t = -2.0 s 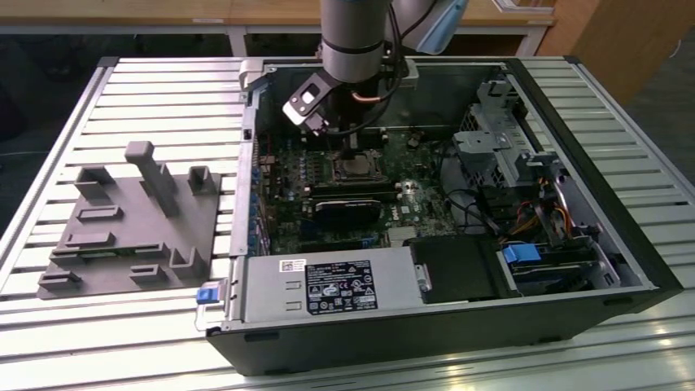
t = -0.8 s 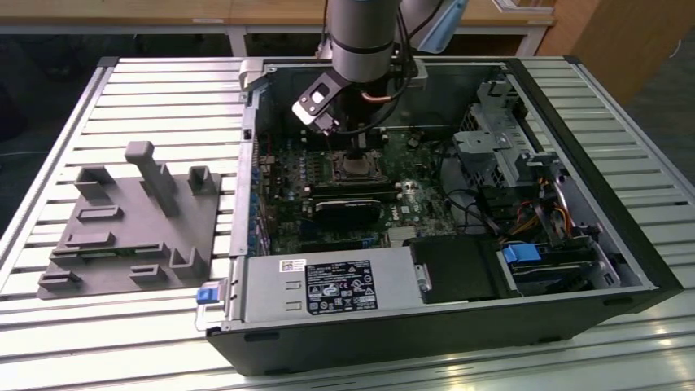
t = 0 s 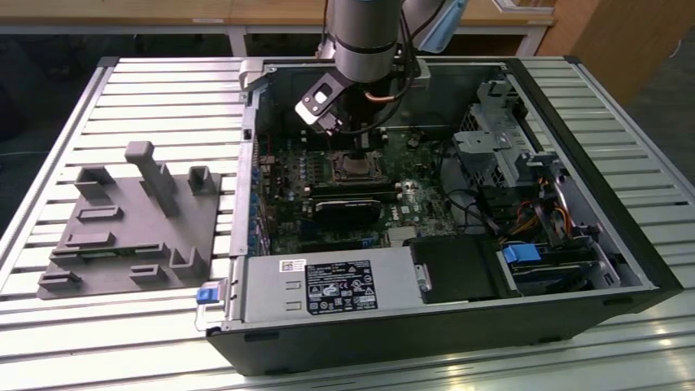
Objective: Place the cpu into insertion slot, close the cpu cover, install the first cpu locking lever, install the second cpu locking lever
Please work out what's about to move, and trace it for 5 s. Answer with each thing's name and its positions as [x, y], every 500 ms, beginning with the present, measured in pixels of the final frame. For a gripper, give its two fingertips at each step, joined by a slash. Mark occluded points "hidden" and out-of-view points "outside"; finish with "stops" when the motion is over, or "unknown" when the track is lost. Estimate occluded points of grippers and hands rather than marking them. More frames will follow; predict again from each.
gripper: [357, 164]/[357, 164] [357, 164]/[357, 164] [358, 163]/[358, 163] [358, 161]/[358, 160] [358, 158]/[358, 158] [358, 156]/[358, 156] [359, 152]/[359, 152] [359, 145]/[359, 145] stops

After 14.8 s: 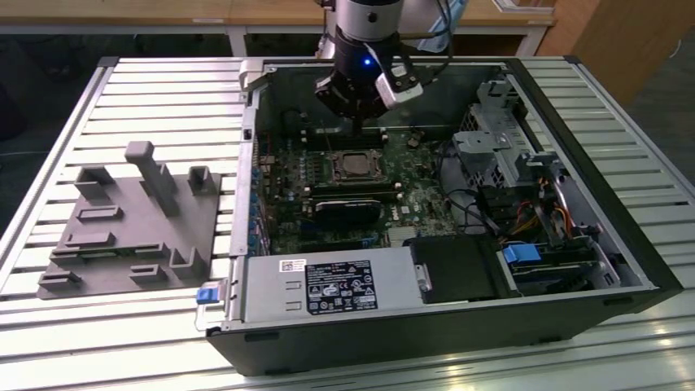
gripper: [356, 141]/[355, 141] [356, 141]/[355, 141] [356, 141]/[356, 141] [352, 141]/[352, 141] [347, 142]/[346, 142] [342, 143]/[342, 143] [334, 143]/[334, 143] [330, 144]/[330, 144] [324, 144]/[324, 144] [320, 144]/[319, 144] [317, 143]/[317, 143]

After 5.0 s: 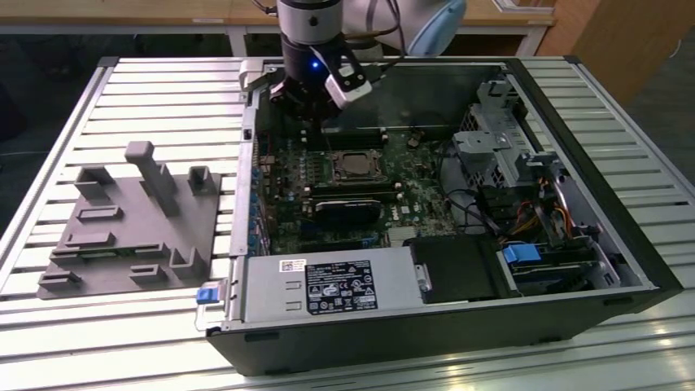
metal cpu locking lever: [328, 141] [328, 141] [329, 141] [331, 139] [335, 140] [340, 141] [345, 142] [350, 143] stops
gripper: [317, 143]/[317, 143] [317, 139]/[316, 139] [318, 138]/[318, 138] [324, 137]/[324, 137] [335, 137]/[335, 137] [346, 137]/[346, 137] [346, 134]/[346, 134] [346, 136]/[346, 136] [348, 140]/[348, 140] stops

